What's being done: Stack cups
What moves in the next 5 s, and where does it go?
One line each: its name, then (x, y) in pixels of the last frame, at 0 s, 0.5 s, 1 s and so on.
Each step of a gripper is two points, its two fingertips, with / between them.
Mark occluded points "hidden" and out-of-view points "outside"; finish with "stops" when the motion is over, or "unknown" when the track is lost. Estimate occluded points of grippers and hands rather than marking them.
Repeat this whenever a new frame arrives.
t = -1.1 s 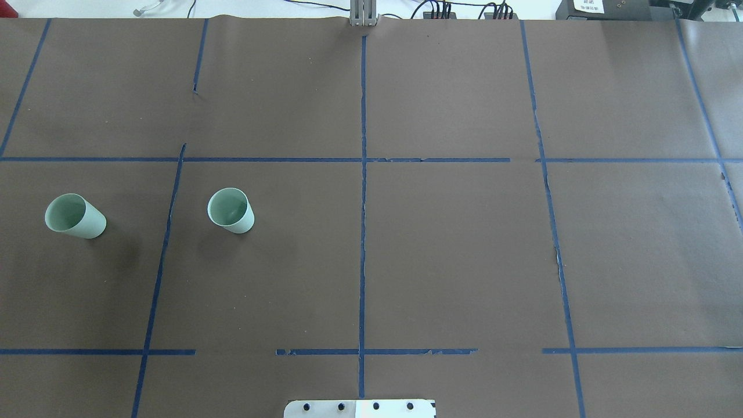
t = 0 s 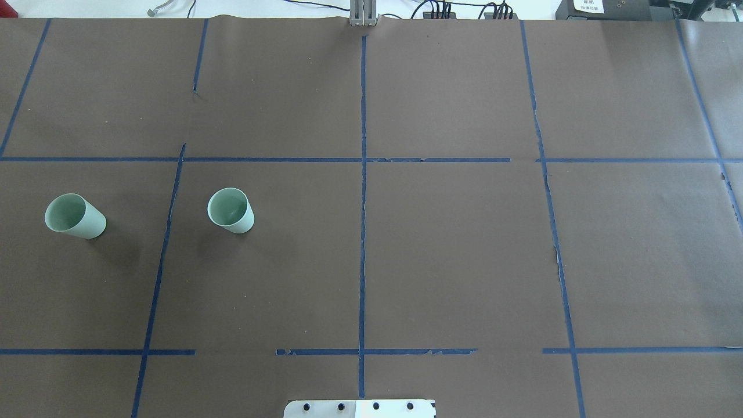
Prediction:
pale green cup: (75, 216) (75, 216) (75, 216) (75, 216) (76, 215) (78, 210) (80, 207) (126, 197) (171, 188) (211, 181) (214, 187)
robot's left gripper: outside outside/(3, 179) (2, 211)/(45, 206) (30, 216)/(72, 212) (41, 220)/(78, 216) (65, 215)/(67, 215) (52, 205)/(53, 204) (63, 166)/(64, 166) (162, 179)/(163, 179) (194, 191)/(195, 190) (196, 196)/(198, 195)

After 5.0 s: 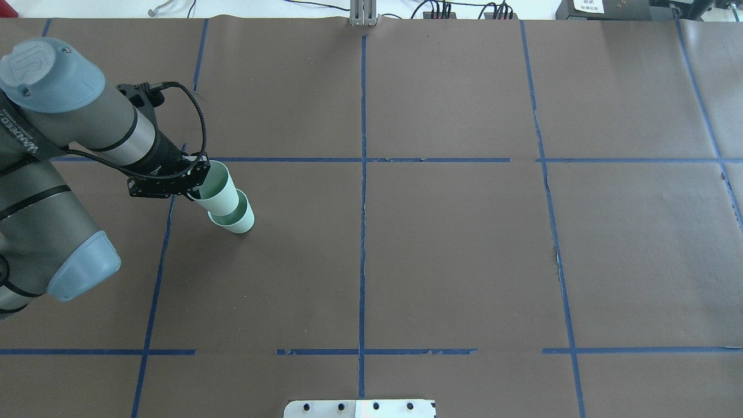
pale green cup: (214, 187) (216, 187) (229, 207) stops
robot's left gripper: (196, 196)/(197, 195) (200, 195)/(201, 194) (192, 196)/(210, 189) (159, 180)/(207, 164) (53, 114)/(107, 115) outside outside outside stops

